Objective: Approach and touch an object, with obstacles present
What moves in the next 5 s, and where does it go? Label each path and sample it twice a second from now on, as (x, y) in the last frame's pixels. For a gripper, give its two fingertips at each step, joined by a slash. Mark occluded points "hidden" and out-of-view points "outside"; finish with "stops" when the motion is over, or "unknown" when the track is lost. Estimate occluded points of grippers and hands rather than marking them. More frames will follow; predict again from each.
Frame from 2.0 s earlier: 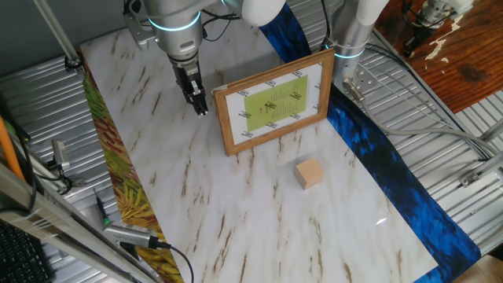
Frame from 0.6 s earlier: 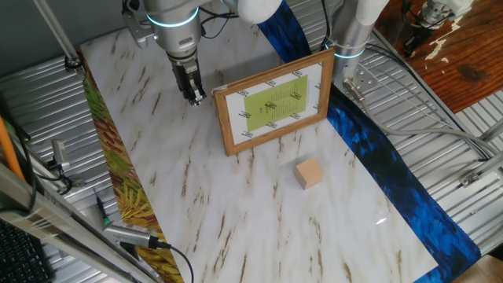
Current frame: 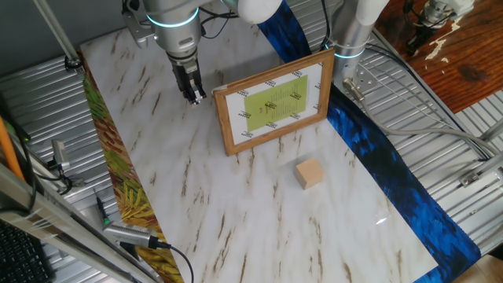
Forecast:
gripper: (194, 104)/(194, 104) (194, 104)/(194, 104) (194, 104)/(194, 104) (194, 104)/(194, 104) (194, 104)/(194, 104) (193, 92)/(193, 92) (211, 84)/(211, 84) (210, 84)/(210, 84) (216, 80)/(216, 80) (229, 63)/(229, 63) (231, 60)/(231, 60)

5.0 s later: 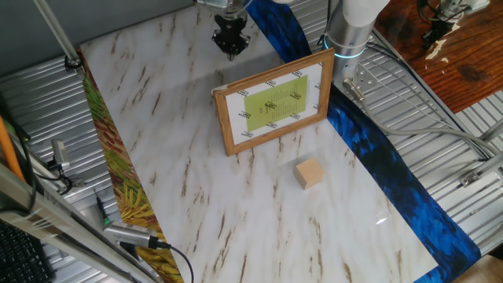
gripper: (231, 60)/(231, 60) (232, 59)/(232, 59) (231, 61)/(231, 61) (218, 70)/(218, 70) (207, 79)/(207, 79) (206, 80)/(206, 80) (205, 80)/(205, 80) (177, 93)/(177, 93) (171, 98)/(171, 98) (170, 98)/(170, 98) (155, 119)/(155, 119)

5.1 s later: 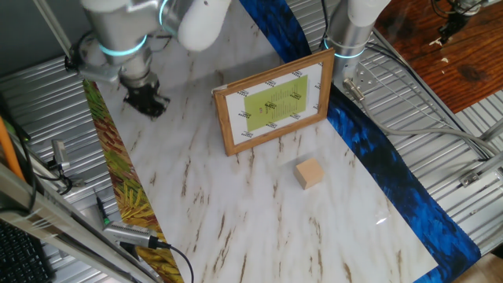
gripper: (155, 119)/(155, 119) (166, 138)/(166, 138) (168, 141)/(168, 141) (170, 144)/(170, 144) (188, 172)/(188, 172) (207, 182)/(207, 182) (209, 183)/(209, 183) (226, 188)/(226, 188) (251, 194)/(251, 194) (254, 195)/(254, 195) (270, 192)/(270, 192)

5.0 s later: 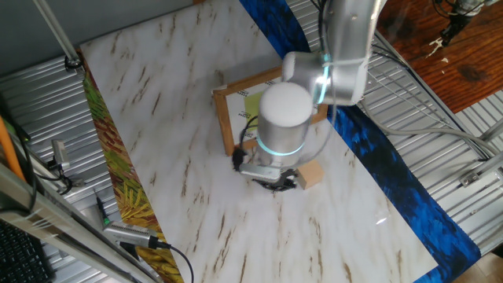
gripper: (270, 192)/(270, 192) (288, 186)/(288, 186) (296, 183)/(296, 183) (296, 184)/(296, 184) (291, 184)/(291, 184) (261, 191)/(261, 191) (245, 192)/(245, 192) (241, 191)/(241, 191) (207, 177)/(207, 177) (198, 171)/(198, 171) (194, 167)/(194, 167)

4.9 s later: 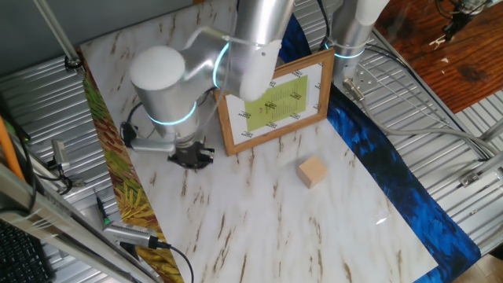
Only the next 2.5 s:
gripper: (197, 170)/(197, 170) (183, 143)/(183, 143) (183, 117)/(183, 117) (183, 116)/(183, 116) (187, 107)/(187, 107) (197, 88)/(197, 88)

